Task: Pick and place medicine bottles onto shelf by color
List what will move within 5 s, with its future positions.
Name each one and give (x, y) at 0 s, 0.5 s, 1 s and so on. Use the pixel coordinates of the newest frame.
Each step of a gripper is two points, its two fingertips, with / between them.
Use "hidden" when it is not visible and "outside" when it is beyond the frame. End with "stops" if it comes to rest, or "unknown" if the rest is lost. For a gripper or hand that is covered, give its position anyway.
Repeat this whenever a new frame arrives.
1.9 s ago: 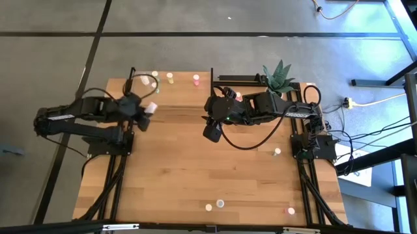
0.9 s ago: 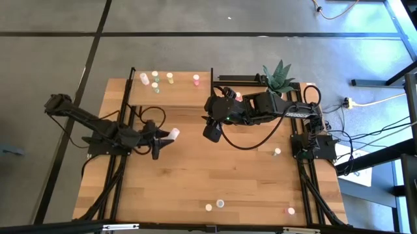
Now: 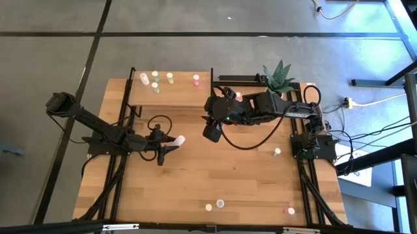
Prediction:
white medicine bottle: (178, 142) (178, 142) (179, 142) (182, 148) (183, 148) (184, 146) (189, 147) (191, 149) stops
robot's left gripper: (178, 141)/(179, 146) (178, 140)/(179, 146) (179, 141)/(180, 147) (182, 147)/(183, 152) (183, 147)/(184, 152) (184, 145)/(185, 151) (190, 146)/(191, 152) (192, 148)/(193, 154) stops
robot's right gripper: (202, 117)/(206, 108) (201, 120)/(204, 110) (201, 135)/(201, 125) stops

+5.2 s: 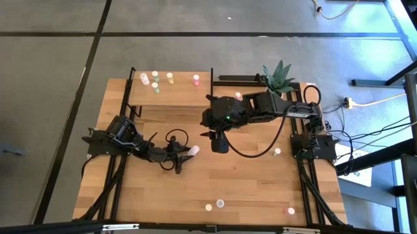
robot's left gripper: (192, 150)/(193, 156) (191, 148)/(194, 157) (191, 149)/(193, 158) (188, 147)/(189, 157) (187, 148)/(187, 159) (193, 143)/(196, 152) (200, 143)/(203, 151) stops

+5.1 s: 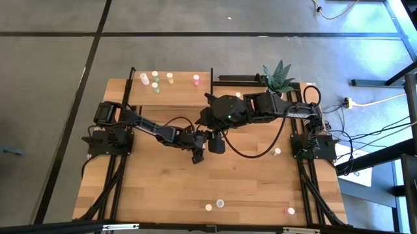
white medicine bottle: (199, 148) (198, 147) (197, 145) (189, 144) (186, 140) (175, 130) (164, 120) (153, 109) (162, 115) (172, 128) (183, 140)
robot's left gripper: (202, 142)/(204, 149) (203, 143)/(204, 148) (202, 142)/(204, 146) (194, 139)/(196, 142) (191, 135)/(193, 139) (190, 131)/(192, 135) (171, 115)/(175, 119) (155, 103)/(160, 106) (163, 108)/(166, 112) (171, 122)/(172, 127) (185, 135)/(186, 141)

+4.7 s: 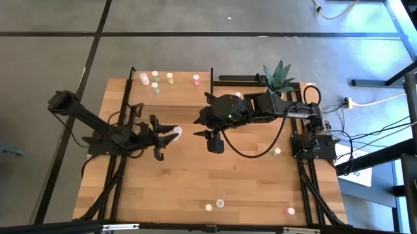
white medicine bottle: (176, 134) (186, 144) (190, 151) (193, 152) (185, 151) (182, 150) (179, 150) (177, 149) (179, 147) (180, 150) (181, 153)
robot's left gripper: (177, 128)/(178, 133) (188, 140)/(188, 145) (191, 151)/(189, 156) (197, 150)/(196, 155) (188, 148)/(187, 153) (177, 143)/(177, 149) (175, 145)/(175, 150) (179, 145)/(178, 150) (180, 141)/(180, 147) stops
robot's right gripper: (194, 134)/(194, 124) (194, 134)/(194, 124) (194, 134)/(194, 124) (194, 134)/(194, 124) (194, 134)/(194, 124) (194, 134)/(194, 123) (193, 134)/(193, 123) (192, 134)/(192, 123) (192, 145)/(187, 136) (187, 144)/(183, 135) (188, 152)/(183, 143)

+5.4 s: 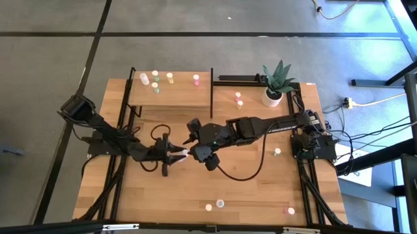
white medicine bottle: (182, 155) (182, 155) (180, 149) (180, 143) (181, 145) (180, 146) (176, 146) (178, 146) (180, 145) stops
robot's left gripper: (186, 151)/(186, 155) (186, 152)/(186, 157) (185, 145)/(186, 149) (181, 136)/(183, 140) (183, 140)/(186, 143) (182, 140)/(185, 142) (177, 140)/(181, 142) (178, 141)/(183, 144) (177, 142)/(184, 147) (176, 147)/(181, 156) (167, 139)/(173, 149)

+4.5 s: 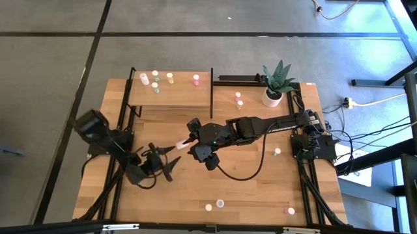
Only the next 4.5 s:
robot's left gripper: (176, 147)/(181, 156) (167, 139)/(173, 149) (162, 131)/(168, 142) (168, 141)/(171, 154) (178, 158)/(176, 170) (178, 148)/(178, 159) (182, 146)/(182, 155) (185, 141)/(186, 150) (185, 140)/(187, 149) (188, 139)/(190, 147)
robot's right gripper: (188, 153)/(183, 144) (188, 153)/(183, 144) (188, 153)/(183, 144) (188, 153)/(183, 144) (188, 158)/(184, 149) (188, 163)/(184, 153) (187, 150)/(186, 139) stops

